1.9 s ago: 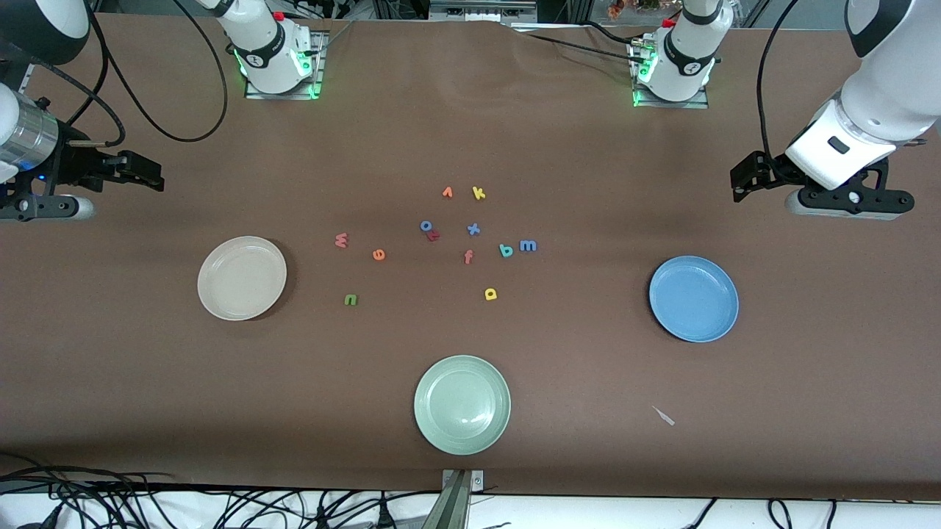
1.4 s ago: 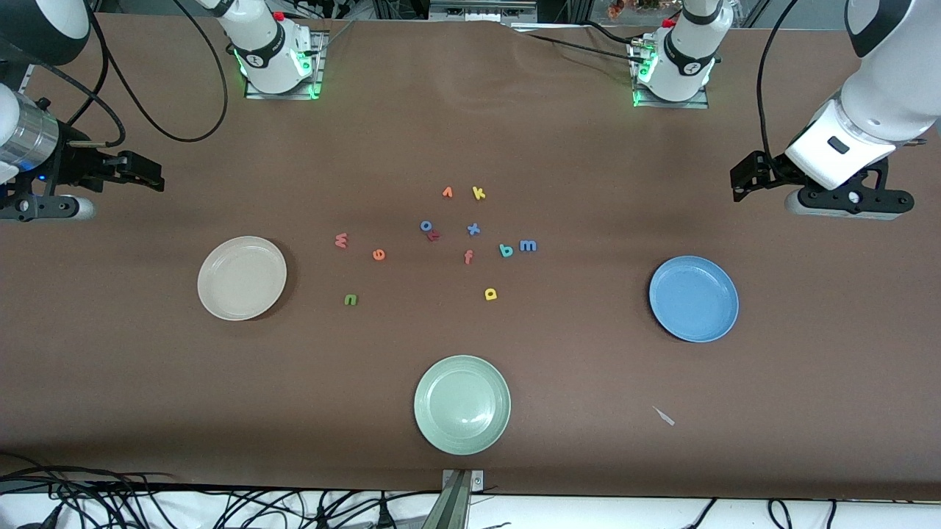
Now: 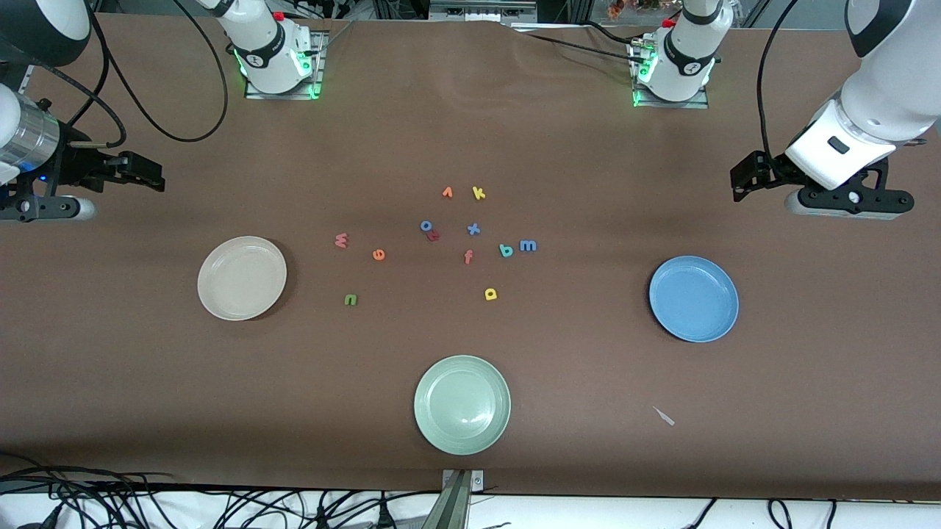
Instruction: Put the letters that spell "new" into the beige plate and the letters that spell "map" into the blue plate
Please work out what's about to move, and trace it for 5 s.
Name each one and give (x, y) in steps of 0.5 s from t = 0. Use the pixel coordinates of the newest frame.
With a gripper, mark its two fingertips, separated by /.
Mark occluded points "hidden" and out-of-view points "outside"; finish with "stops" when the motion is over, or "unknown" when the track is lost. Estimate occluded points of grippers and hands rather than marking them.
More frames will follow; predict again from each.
robot's left gripper: (737, 195)/(795, 197) (737, 195)/(795, 197) (737, 195)/(795, 197) (737, 195)/(795, 197) (737, 195)/(795, 197) (737, 195)/(795, 197) (737, 195)/(795, 197) (737, 195)/(795, 197) (735, 194)/(794, 197) (711, 200)/(769, 206) (646, 201)/(699, 214)

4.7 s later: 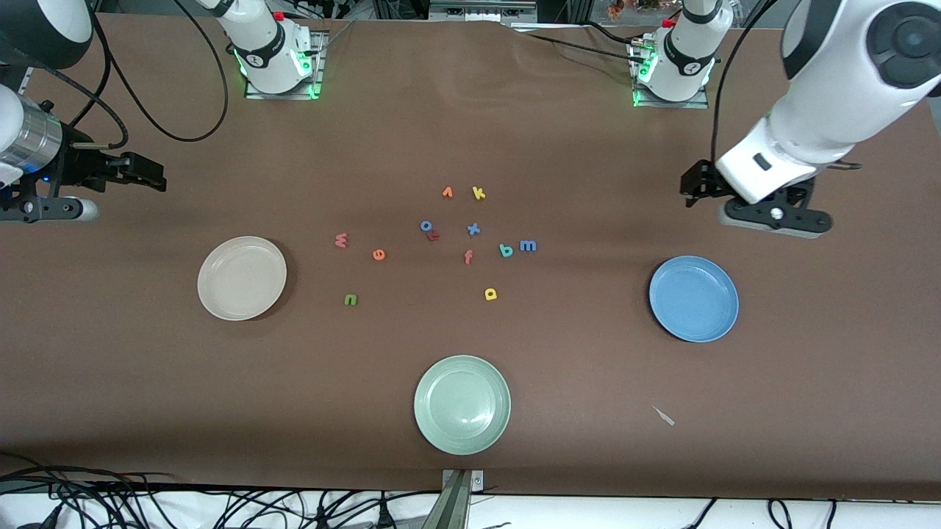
robot's left gripper: (689, 201)/(746, 209) (607, 199)/(654, 216) (554, 216)/(586, 245) (518, 218)/(538, 251) (517, 224)/(528, 260) (523, 227)/(531, 262) (527, 235)/(531, 255) (537, 242)/(539, 252) (609, 242)/(612, 253) (692, 267)/(695, 278) (703, 285)/(707, 298)
robot's right gripper: (108, 187)/(163, 187) (119, 193)/(173, 191) (182, 215)/(233, 210) (257, 243)/(303, 241) (295, 245)/(335, 246) (315, 236)/(352, 239) (318, 235)/(354, 239) (324, 238)/(354, 241) (334, 240)/(348, 241) (336, 241)/(347, 242) (312, 253)/(324, 254)

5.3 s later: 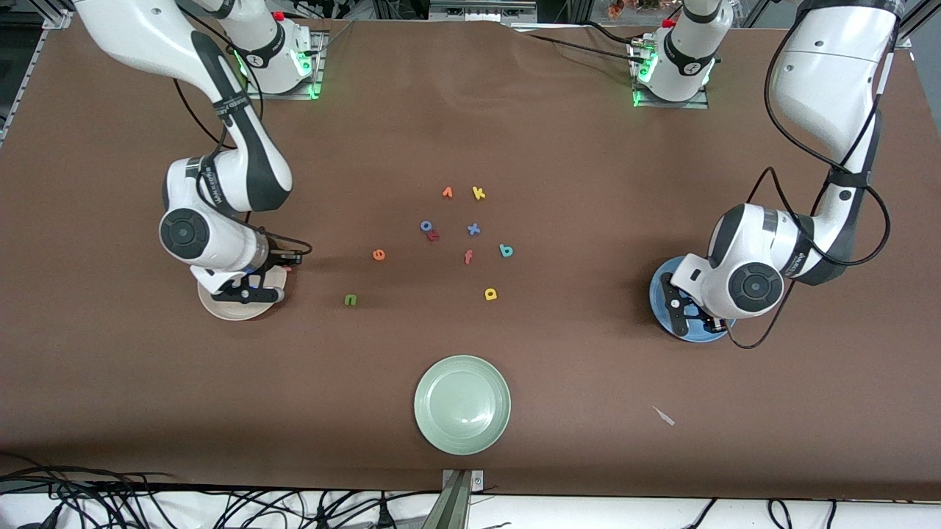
robot's left gripper: (695, 281)/(703, 309) (656, 258)/(672, 296) (581, 239)/(611, 267) (491, 220)/(529, 226) (485, 240)/(521, 235) (495, 246)/(523, 240) (499, 248)/(519, 244) (504, 250)/(515, 247) (535, 256)/(547, 254) (600, 267)/(613, 267) (671, 284)/(684, 287)
robot's right gripper: (281, 262)/(292, 262) (259, 278)/(270, 279) (250, 288)/(285, 290) (291, 286)/(329, 293) (322, 289)/(358, 296) (328, 296)/(364, 303) (333, 295)/(366, 301) (338, 296)/(363, 301) (342, 298)/(359, 301) stops

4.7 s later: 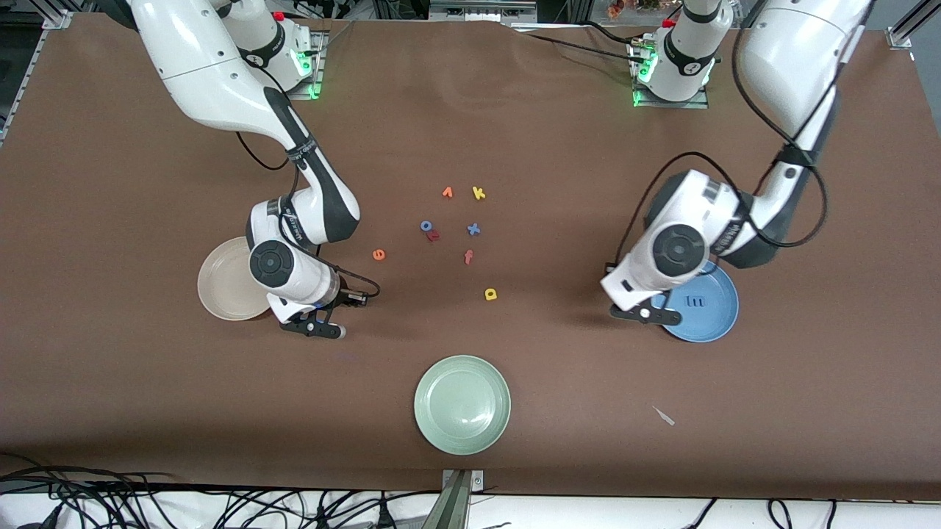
robot's left gripper: (629, 275)/(642, 277) (677, 291)/(689, 294) (665, 294)/(683, 299) (639, 289)/(678, 300) (568, 276)/(610, 277) (497, 279)/(535, 273) (480, 289)/(517, 283) (477, 290)/(508, 286) (487, 293)/(501, 292) (496, 297)/(507, 296) (561, 288)/(573, 289)
robot's right gripper: (346, 301)/(356, 303) (332, 294)/(343, 295) (275, 282)/(287, 282) (252, 268)/(263, 267) (243, 267)/(269, 264) (271, 264)/(310, 263) (324, 253)/(363, 256) (354, 249)/(392, 253) (354, 250)/(390, 254) (356, 253)/(391, 257) (360, 255)/(389, 259)

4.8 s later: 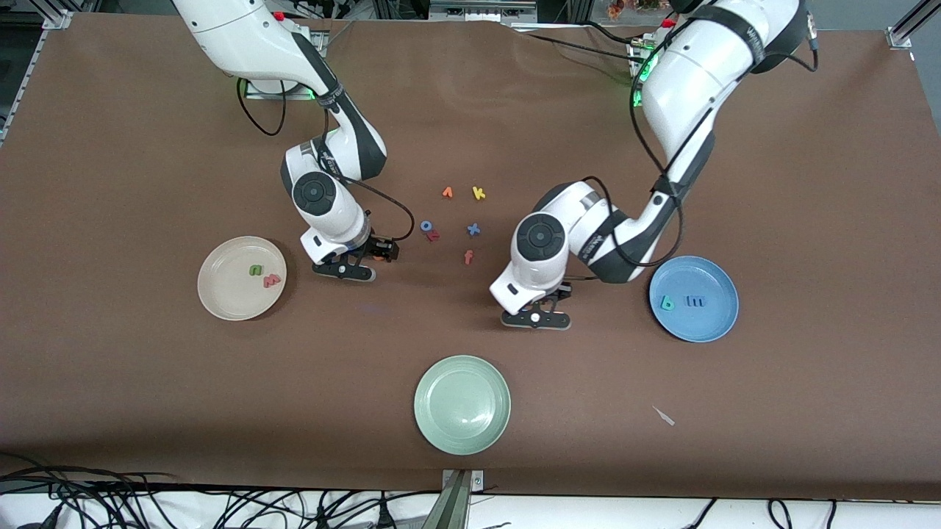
robot's left gripper: (528, 296)/(540, 296) (608, 282)/(620, 285) (668, 264)/(679, 269) (685, 269)/(695, 274) (673, 269)/(700, 284) (690, 265)/(733, 285) (736, 250)/(790, 272) (752, 248)/(811, 269) (770, 249)/(832, 265) (782, 246)/(841, 260) (740, 208)/(801, 214)
robot's right gripper: (358, 254)/(389, 259) (363, 255)/(388, 259) (365, 257)/(387, 260) (370, 256)/(388, 259) (372, 257)/(386, 259) (375, 258)/(387, 261) (375, 259)/(387, 261) (375, 259)/(387, 261) (375, 257)/(386, 259) (363, 260)/(375, 262) (303, 266)/(316, 266)

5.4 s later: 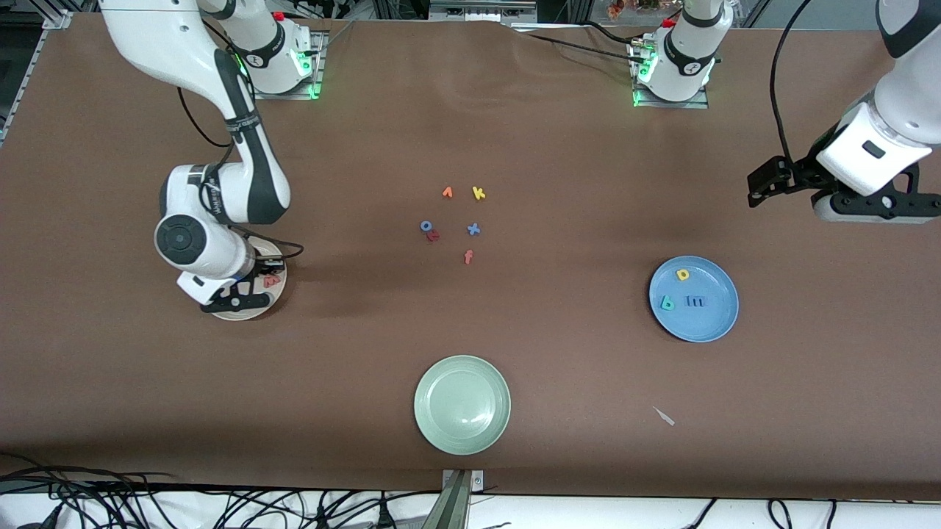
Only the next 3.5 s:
robot's left gripper: (751, 200)/(810, 201) (750, 195)/(810, 195) (752, 195)/(811, 195) (747, 187)/(806, 188) (747, 185)/(806, 186) (743, 184)/(803, 186) (733, 182)/(793, 185) (736, 179)/(795, 182)
robot's right gripper: (258, 273)/(271, 272) (241, 275)/(274, 272) (255, 264)/(298, 258) (263, 247)/(309, 241) (196, 213)/(247, 207) (137, 184)/(193, 180) (120, 190)/(175, 188) (112, 198)/(167, 197)

